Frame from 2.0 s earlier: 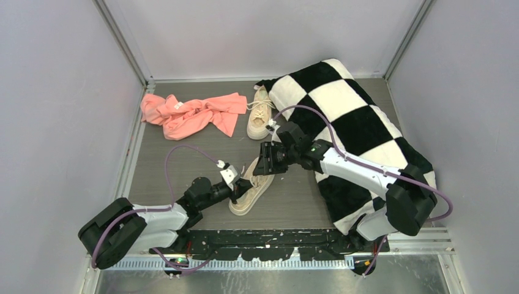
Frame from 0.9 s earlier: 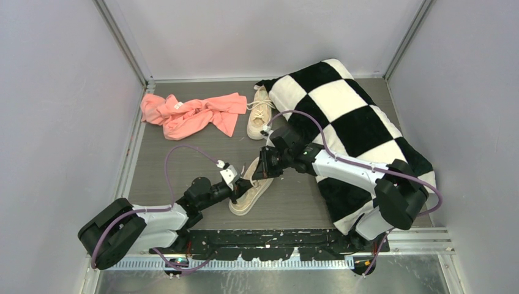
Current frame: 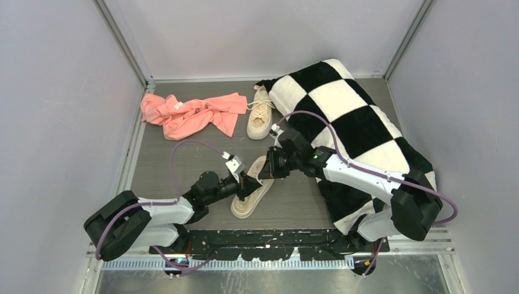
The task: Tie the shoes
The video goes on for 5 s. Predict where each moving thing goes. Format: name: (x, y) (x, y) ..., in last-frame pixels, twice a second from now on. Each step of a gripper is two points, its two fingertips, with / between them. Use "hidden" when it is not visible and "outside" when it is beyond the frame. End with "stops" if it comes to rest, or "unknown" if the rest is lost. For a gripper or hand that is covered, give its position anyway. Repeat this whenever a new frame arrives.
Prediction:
robot's right gripper: (260, 177)/(260, 177) (264, 176)/(264, 176) (263, 178)/(271, 178) (272, 171)/(278, 172) (273, 184)/(283, 185) (272, 180)/(280, 181) (280, 177)/(280, 177) (269, 172)/(269, 172) (260, 169)/(260, 169) (253, 166)/(253, 166) (251, 170)/(252, 170)

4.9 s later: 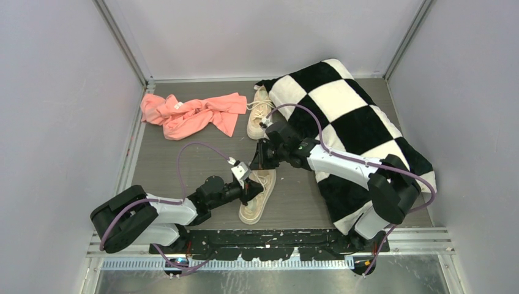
robot's right gripper: (250, 169)/(251, 169) (253, 171)/(254, 171) (255, 169)/(267, 169) (270, 164)/(276, 164) (260, 173)/(269, 170) (257, 175)/(265, 171) (254, 170)/(260, 167) (262, 167)/(262, 167) (267, 159)/(267, 159) (278, 166)/(278, 166) (275, 174)/(275, 174)

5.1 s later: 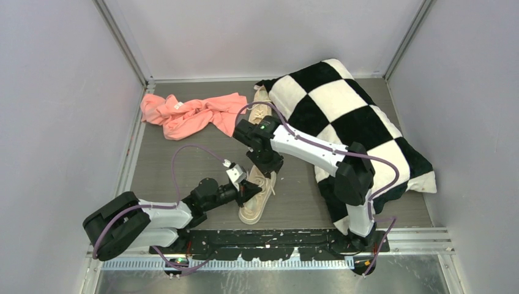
robot's right gripper: (270, 177)/(276, 172) (278, 167)/(290, 164) (261, 175)/(270, 176) (260, 178)/(266, 178) (263, 180)/(263, 180) (256, 181)/(256, 181) (255, 181)/(257, 181) (257, 174)/(268, 173) (270, 183)/(279, 182) (268, 188)/(271, 188) (269, 188)/(269, 188)

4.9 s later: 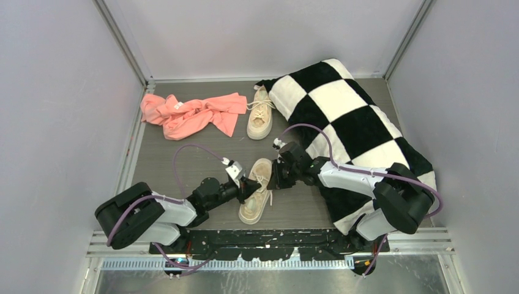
robot's right gripper: (269, 188)/(270, 188) (272, 200)/(273, 200) (274, 203)/(274, 203) (275, 208)/(276, 208) (274, 216)/(274, 216) (275, 209)/(283, 206) (262, 186)/(273, 182) (256, 177)/(267, 174) (258, 174)/(268, 171) (259, 170)/(263, 169) (258, 170)/(262, 170)

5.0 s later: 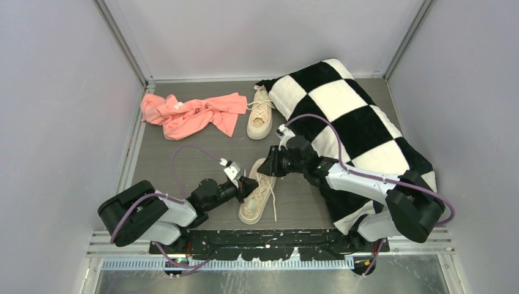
robot's right gripper: (258, 170)/(262, 170) (257, 173)/(260, 172) (250, 177)/(257, 177) (248, 176)/(257, 177) (252, 178)/(261, 179) (256, 179)/(266, 179) stops

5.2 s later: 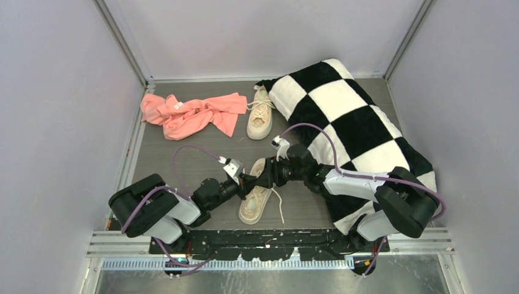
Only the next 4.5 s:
robot's left gripper: (260, 177)/(260, 177) (260, 176)/(260, 177) (258, 177)/(258, 177) (257, 178)/(257, 178) (257, 178)/(257, 178) (252, 177)/(256, 181) (246, 169)/(255, 176) (250, 152)/(262, 157) (255, 158)/(262, 160) (258, 165)/(263, 167)

